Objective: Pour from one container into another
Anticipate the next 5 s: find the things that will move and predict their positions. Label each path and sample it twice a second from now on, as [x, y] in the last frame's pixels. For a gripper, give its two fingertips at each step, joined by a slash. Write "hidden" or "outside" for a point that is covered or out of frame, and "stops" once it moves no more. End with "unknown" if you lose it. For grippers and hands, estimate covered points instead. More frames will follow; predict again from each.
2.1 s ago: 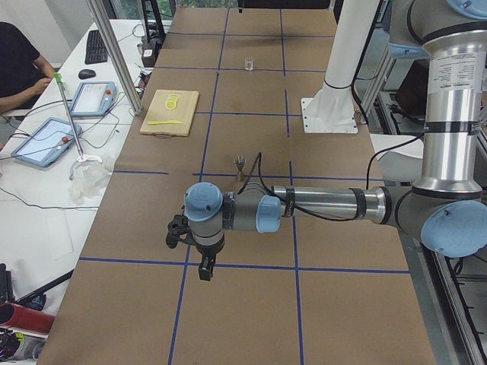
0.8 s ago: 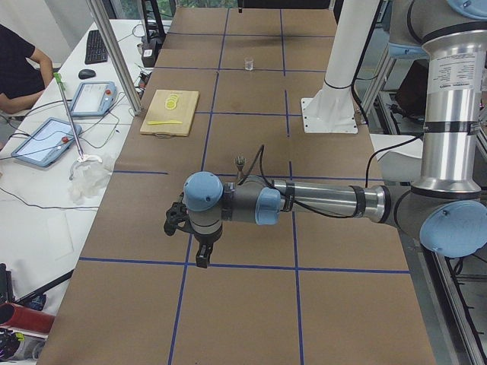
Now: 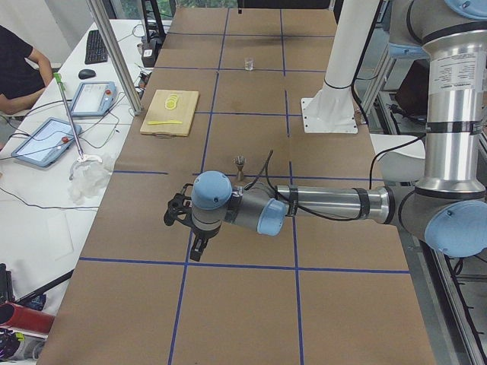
robot's left gripper: [198, 255]/[209, 229] [196, 229]/[205, 206] [212, 203]/[215, 182] [227, 178]/[228, 158] [233, 167]/[235, 150] [240, 168]/[242, 151] [246, 170]/[248, 154] [249, 173]/[252, 157] [249, 178]/[251, 161] stops

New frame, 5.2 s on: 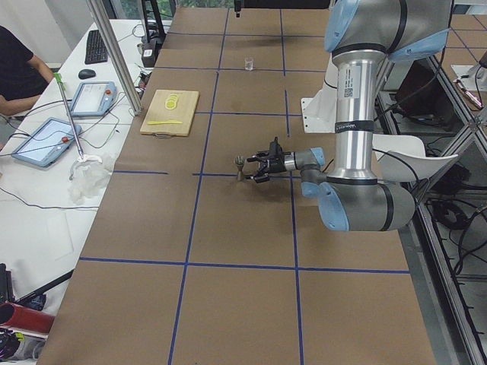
metal jigger: [240, 168] [240, 168] [240, 168] [240, 168] [239, 165] [238, 162] [236, 155] [234, 147] [234, 135] [234, 120] [233, 119]
robot's left gripper: [245, 177]/[247, 162] [242, 180]/[243, 165] [236, 182]/[237, 166] [234, 174]/[236, 161] [232, 169]/[233, 163] [230, 166]/[231, 163] [229, 161]/[230, 157] [228, 155]/[229, 151] [228, 132]/[229, 129] [227, 123]/[229, 121] [225, 122]/[227, 119]
robot's right gripper: [238, 19]/[237, 14] [238, 19]/[237, 13] [238, 18]/[236, 13] [238, 18]/[236, 13] [238, 18]/[236, 13] [238, 18]/[236, 13] [237, 18]/[236, 13] [236, 18]/[234, 13] [234, 21]/[232, 16] [235, 31]/[233, 27] [243, 39]/[241, 35]

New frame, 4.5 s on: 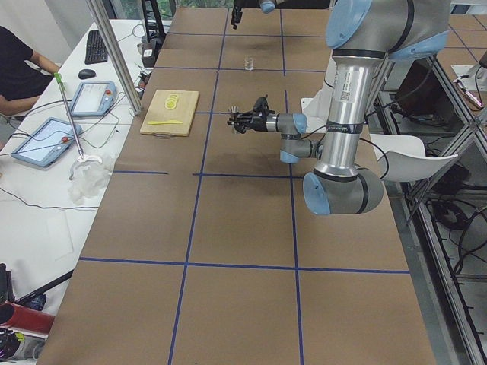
robot's right gripper: [235, 31]/[233, 28] [243, 40]/[242, 36] [249, 49]/[247, 43] [257, 56]/[255, 49] [258, 64]/[256, 56] [256, 68]/[255, 60] [252, 67]/[252, 59] [249, 69]/[249, 61] stops

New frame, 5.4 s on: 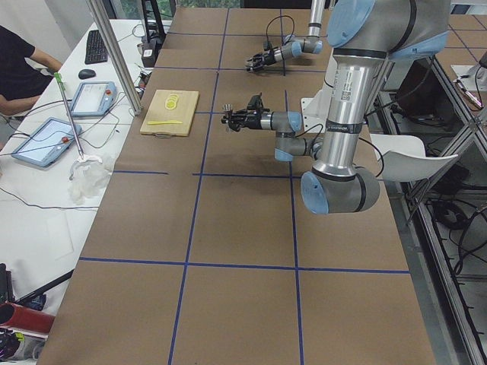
metal jigger: [228, 118] [229, 117] [229, 116] [231, 111] [235, 104] [239, 96] [243, 91] [247, 86] [249, 84] stops
small clear glass cup: [249, 64] [248, 63] [248, 61] [250, 59] [254, 57] [258, 56] [256, 56] [254, 56] [250, 56] stops
robot's left gripper: [222, 122]/[223, 119] [222, 121]/[223, 119] [223, 120]/[225, 118] [225, 115]/[227, 112] [231, 102]/[233, 100] [235, 97]/[237, 94] [237, 89]/[241, 87] [241, 87]/[244, 85] [244, 85]/[247, 84] stops
robot's right gripper: [245, 69]/[245, 64] [245, 69]/[245, 64] [244, 66]/[244, 61] [244, 66]/[243, 61] [248, 66]/[246, 61] [256, 63]/[253, 58] [257, 63]/[254, 57] [253, 62]/[250, 56] [248, 63]/[245, 56] [246, 59]/[243, 51] [245, 58]/[242, 50]

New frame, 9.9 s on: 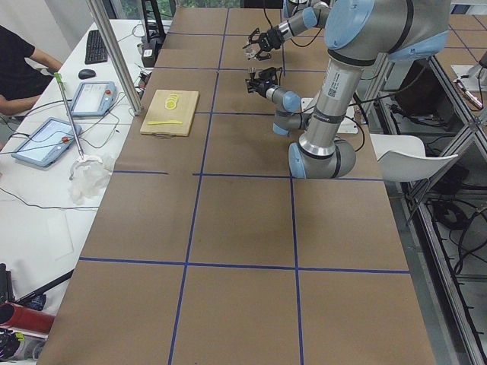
metal jigger: [252, 80] [252, 80] [252, 80] [252, 79] [251, 78] [247, 83] [241, 89] [235, 100] [229, 121] [225, 152] [221, 179]
small clear glass cup: [250, 52] [250, 52] [250, 52] [251, 52] [252, 52] [251, 51] [250, 50] [246, 51] [241, 54] stops
robot's left gripper: [246, 81]/[250, 80] [247, 81]/[250, 80] [247, 81]/[250, 80] [247, 81]/[250, 80] [247, 80]/[250, 79] [241, 84]/[244, 83] [233, 91]/[236, 90] [229, 99]/[231, 97] [219, 120]/[221, 119] [209, 159]/[211, 156] [213, 189]/[215, 185]
robot's right gripper: [247, 58]/[242, 48] [247, 58]/[242, 48] [247, 58]/[242, 48] [249, 61]/[245, 51] [250, 60]/[246, 51] [249, 55]/[246, 47] [247, 54]/[245, 47] [241, 61]/[240, 56] [236, 59]/[236, 54] stops

